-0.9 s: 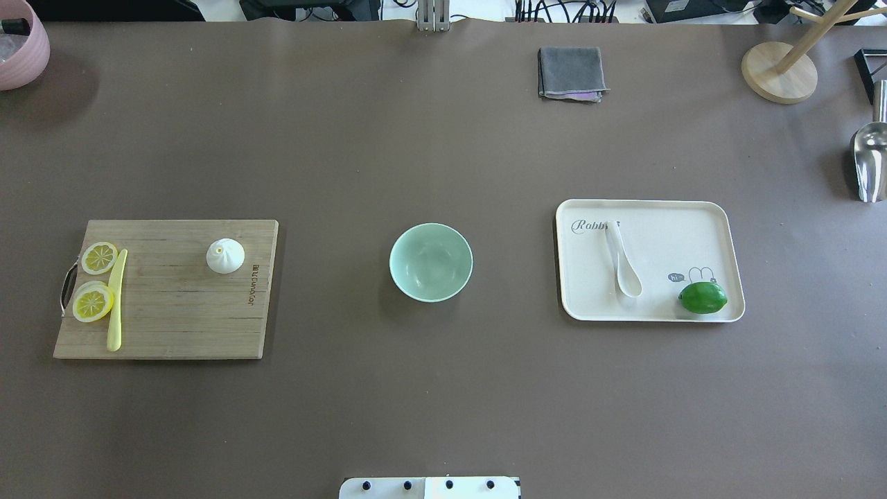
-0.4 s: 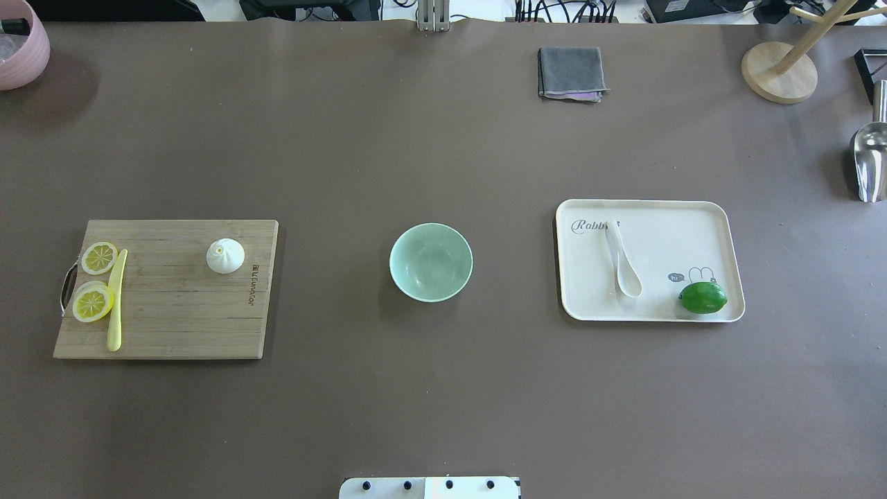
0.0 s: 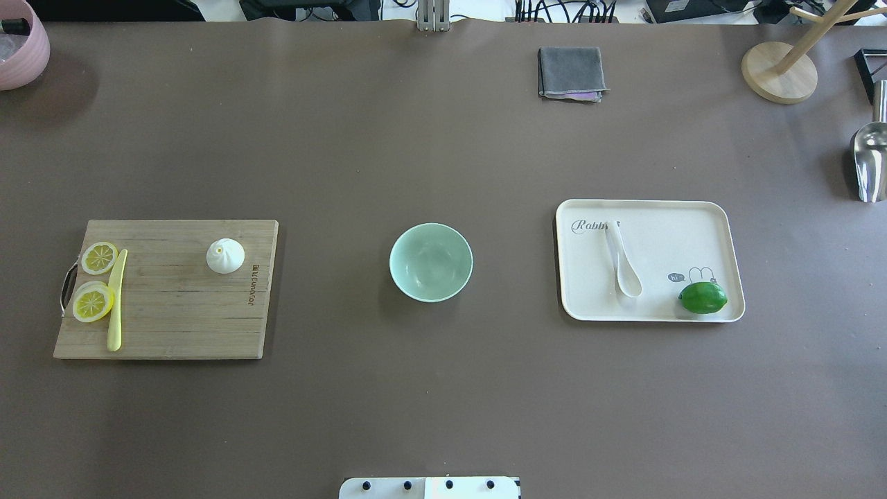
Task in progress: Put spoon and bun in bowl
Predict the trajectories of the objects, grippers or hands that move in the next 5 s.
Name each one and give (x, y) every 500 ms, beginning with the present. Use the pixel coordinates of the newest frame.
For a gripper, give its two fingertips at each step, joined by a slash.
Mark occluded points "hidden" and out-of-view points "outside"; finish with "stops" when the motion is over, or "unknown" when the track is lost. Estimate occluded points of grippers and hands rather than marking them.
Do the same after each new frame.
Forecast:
white ceramic spoon: (625, 263) (625, 263) (625, 263) (625, 263) (625, 263) (625, 263) (625, 263) (625, 263) (625, 263) (614, 256) (603, 249)
robot's right gripper: outside outside outside outside (842, 186)/outside (707, 209)/(757, 209) (617, 243)/(664, 240) (600, 251)/(642, 248) (600, 251)/(629, 249) (615, 251)/(618, 250) (605, 241)/(609, 241)

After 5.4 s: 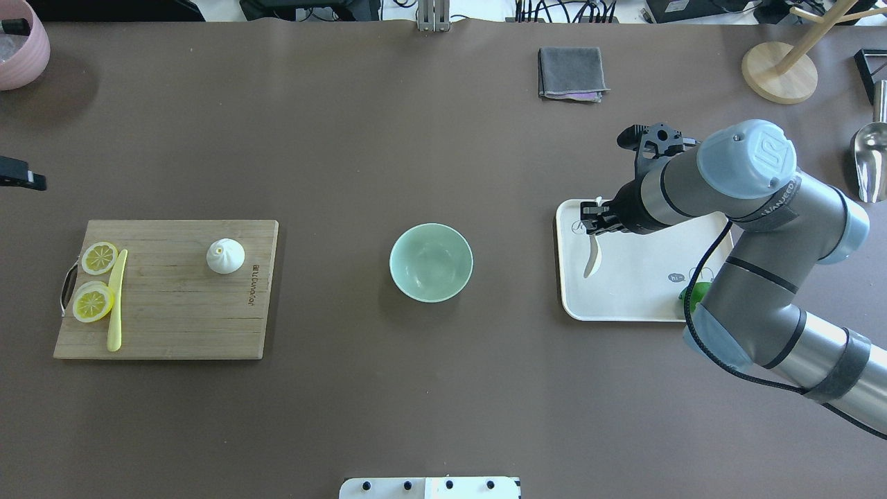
white bun: (226, 255) (226, 255) (226, 255) (240, 252) (308, 240) (385, 249) (415, 271) stops
white ceramic spoon: (593, 243) (591, 241) (589, 240) (583, 237) (540, 235) (487, 246) (456, 257) stops
robot's left gripper: outside/(37, 184) (127, 212)/(172, 205) (191, 245)/(230, 243) (218, 254)/(239, 254) (302, 231)/(307, 231) (389, 242)/(394, 241) (408, 261)/(432, 257) (393, 263)/(446, 255) (349, 249)/(402, 242) (225, 180)/(276, 179) (31, 142)/(83, 153)
robot's right gripper: (590, 228)/(593, 228) (585, 225)/(588, 225) (585, 225)/(588, 225) (585, 223)/(588, 223) (544, 214)/(547, 215) (478, 227)/(481, 228) (461, 227)/(483, 233) (459, 204)/(510, 220) (501, 177)/(551, 196) (602, 162)/(652, 175) (729, 163)/(778, 167)

